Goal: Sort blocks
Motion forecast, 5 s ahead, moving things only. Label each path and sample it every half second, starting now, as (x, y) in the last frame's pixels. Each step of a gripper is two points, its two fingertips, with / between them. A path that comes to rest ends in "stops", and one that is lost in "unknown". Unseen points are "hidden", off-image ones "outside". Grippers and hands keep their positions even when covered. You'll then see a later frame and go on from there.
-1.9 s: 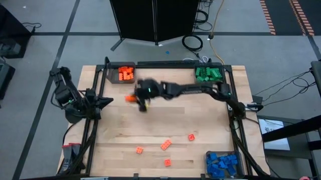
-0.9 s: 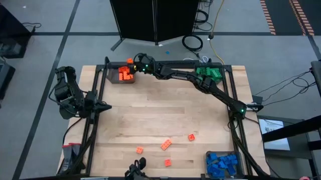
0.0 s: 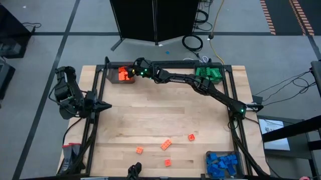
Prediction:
small red-orange block: (191, 137) (191, 137) (191, 137) (191, 137) (191, 137) (191, 137) (191, 137) (191, 137) (176, 124) (155, 101) (133, 75)
robot's left gripper: (112, 106)/(112, 106) (109, 108)/(109, 108) (102, 120)/(102, 120) (104, 131)/(104, 131) (111, 132)/(111, 132) (110, 131)/(110, 131) (111, 129)/(111, 129) (114, 125)/(114, 125) (115, 122)/(115, 122) (109, 139)/(109, 139) (108, 137)/(108, 137)
robot's right gripper: (125, 67)/(129, 65) (126, 75)/(125, 73) (169, 115)/(167, 113) (194, 121)/(194, 119) (191, 135)/(191, 132) (192, 141)/(190, 133) (192, 142)/(190, 133) (188, 136)/(188, 132) (179, 132)/(180, 128) (140, 81)/(142, 78) (123, 67)/(125, 66)

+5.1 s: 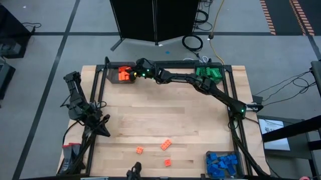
long orange block: (166, 145) (166, 145) (166, 145) (166, 145) (166, 145) (166, 145) (166, 145) (166, 145) (166, 145) (159, 135) (135, 101)
robot's left gripper: (109, 136)/(109, 136) (113, 131)/(113, 131) (115, 129)/(115, 129) (115, 129)/(115, 129) (116, 127)/(116, 127) (117, 123)/(117, 123) stops
robot's right gripper: (126, 69)/(128, 67) (127, 62)/(129, 62) (122, 63)/(125, 61) (160, 113)/(159, 109) (183, 141)/(181, 138) (176, 130)/(174, 127) (172, 140)/(167, 131) (170, 149)/(163, 140) (168, 145)/(164, 136) (161, 137)/(160, 134) (136, 104)/(136, 101)

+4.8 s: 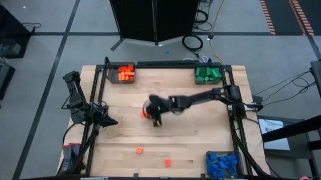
long orange block: (145, 114) (119, 80) (124, 69) stops
robot's right gripper: (147, 119)/(146, 115) (119, 83)/(120, 80) (125, 71)/(127, 69) (126, 67)/(130, 65) (119, 68)/(121, 65) (154, 114)/(151, 109) (153, 140)/(149, 138) (139, 148)/(133, 145) (142, 158)/(133, 153) (139, 157)/(130, 151) (140, 152)/(132, 145)

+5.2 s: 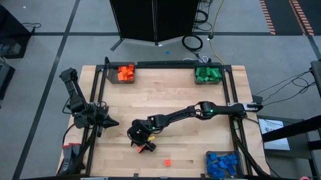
small orange block: (140, 149) (139, 149) (139, 149) (137, 129) (133, 95) (129, 65) (125, 68) (130, 66) (127, 69) stops
robot's right gripper: (141, 152)/(134, 146) (141, 151)/(133, 145) (143, 153)/(136, 147) (140, 150)/(137, 148) (129, 110)/(128, 106) (127, 67)/(129, 65) (124, 68)/(126, 67) (129, 66)/(131, 66) (126, 68)/(130, 66) (128, 72)/(127, 67) (181, 121)/(180, 118)

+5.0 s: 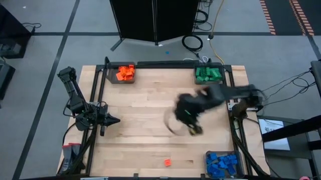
small red-orange block: (168, 163) (168, 163) (168, 163) (168, 163) hidden hidden (151, 109) (133, 73) (129, 66) (130, 64) (123, 69)
robot's right gripper: (181, 121)/(180, 118) (182, 143)/(182, 141) (174, 161)/(173, 150) (169, 168)/(167, 154) (168, 168)/(166, 154) (166, 157)/(166, 153) (152, 113)/(153, 109) (123, 73)/(125, 70) (129, 67)/(131, 66) (128, 64)/(130, 63) (125, 66)/(130, 64)

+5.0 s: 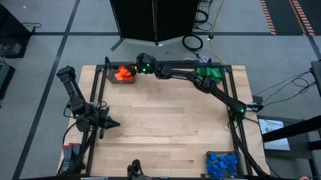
robot's left gripper: (120, 125)/(120, 125) (120, 124)/(120, 124) (100, 118)/(100, 118) (91, 113)/(91, 113) (97, 123)/(97, 123) (109, 129)/(109, 129) (107, 141)/(107, 141) (83, 149)/(83, 149) (112, 139)/(112, 139) (122, 124)/(122, 124) (126, 112)/(126, 112)
robot's right gripper: (125, 66)/(130, 64) (147, 81)/(145, 75) (215, 88)/(212, 78) (237, 96)/(233, 88) (215, 101)/(212, 95) (210, 106)/(207, 100) (203, 111)/(201, 105) stops

